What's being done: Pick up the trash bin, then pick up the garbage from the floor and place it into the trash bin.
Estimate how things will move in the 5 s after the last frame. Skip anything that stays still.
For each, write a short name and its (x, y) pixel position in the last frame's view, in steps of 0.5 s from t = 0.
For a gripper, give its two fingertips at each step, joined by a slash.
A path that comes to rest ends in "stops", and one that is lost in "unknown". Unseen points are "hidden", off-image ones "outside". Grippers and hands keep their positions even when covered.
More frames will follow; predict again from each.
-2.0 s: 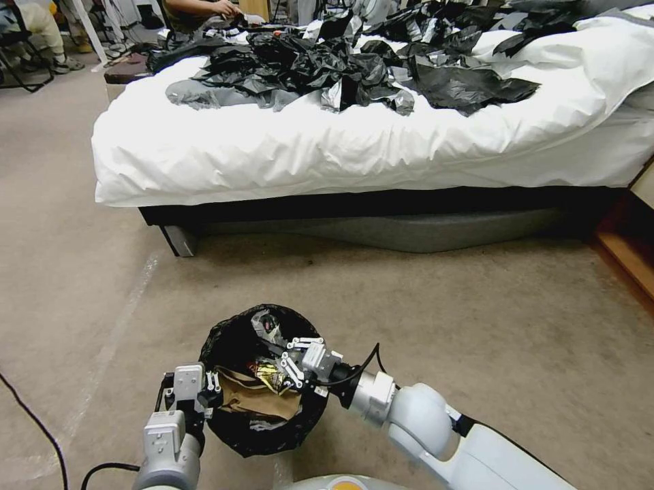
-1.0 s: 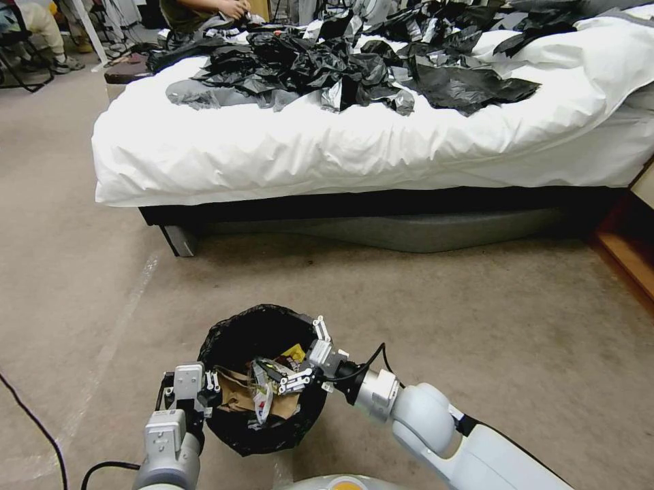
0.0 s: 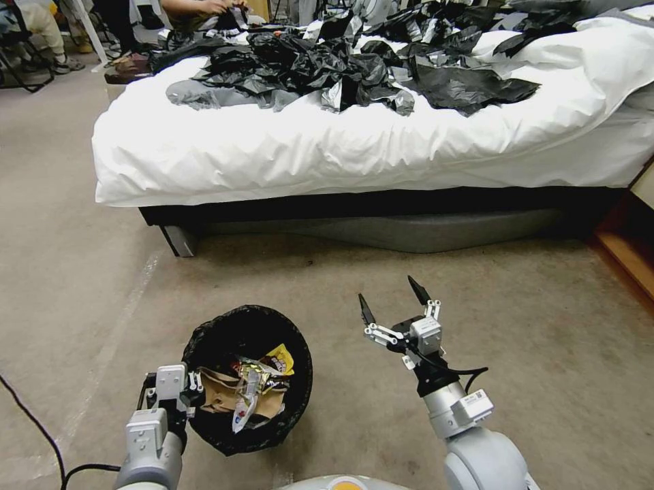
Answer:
trash bin with black liner: (246, 379) (240, 377) (239, 374) (237, 371) (236, 369) (237, 369) (237, 369) (240, 373) (264, 385) (299, 399) (315, 382)
clear and white plastic wrapper: (246, 400) (240, 398) (239, 395) (237, 392) (237, 390) (237, 389) (238, 389) (241, 394) (267, 408) (304, 425) (318, 406)
robot's left gripper: (194, 356)/(194, 356) (185, 353)/(185, 353) (183, 352)/(183, 352) (180, 348)/(180, 348) (178, 348)/(179, 348) (179, 347)/(180, 347) (180, 347)/(181, 347) (181, 348)/(181, 348) (210, 365)/(210, 364) (252, 379)/(253, 379) (269, 369)/(269, 369)
robot's right gripper: (404, 274)/(356, 293) (425, 276)/(378, 288) (430, 280)/(383, 292) (429, 282)/(383, 295) (431, 286)/(385, 298) (431, 287)/(385, 299) (432, 287)/(385, 300) (432, 286)/(386, 298) (433, 290)/(386, 303) (434, 293)/(387, 306) (440, 295)/(393, 310)

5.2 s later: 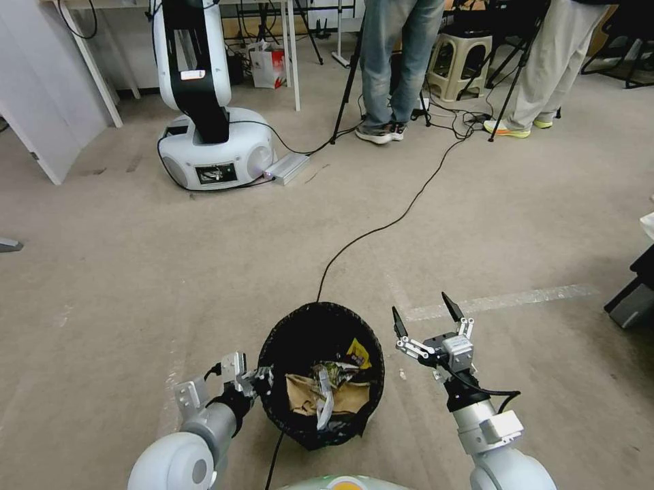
trash bin with black liner: (321, 375) (281, 323) (237, 313) (224, 329) (211, 345) (198, 361) (197, 362) (194, 360) stops
clear and white plastic wrapper: (324, 398) (289, 344) (243, 336) (228, 351) (213, 366) (198, 382) (197, 381) (197, 374) stops
robot's left gripper: (275, 361)/(275, 361) (238, 318)/(238, 318) (188, 319)/(188, 318) (158, 346)/(158, 346) (147, 362)/(148, 362) (149, 364)/(149, 364) (141, 368)/(166, 355) (130, 360)/(177, 337) (122, 342)/(173, 323) (137, 333)/(197, 334) (175, 352)/(234, 354)
robot's right gripper: (442, 295)/(394, 309) (442, 297)/(395, 311) (436, 298)/(389, 312) (427, 298)/(380, 314) (430, 305)/(383, 321) (430, 310)/(384, 326) (429, 315)/(383, 331) (426, 318)/(380, 336) (433, 315)/(385, 330) (455, 301)/(404, 310) (448, 284)/(395, 295)

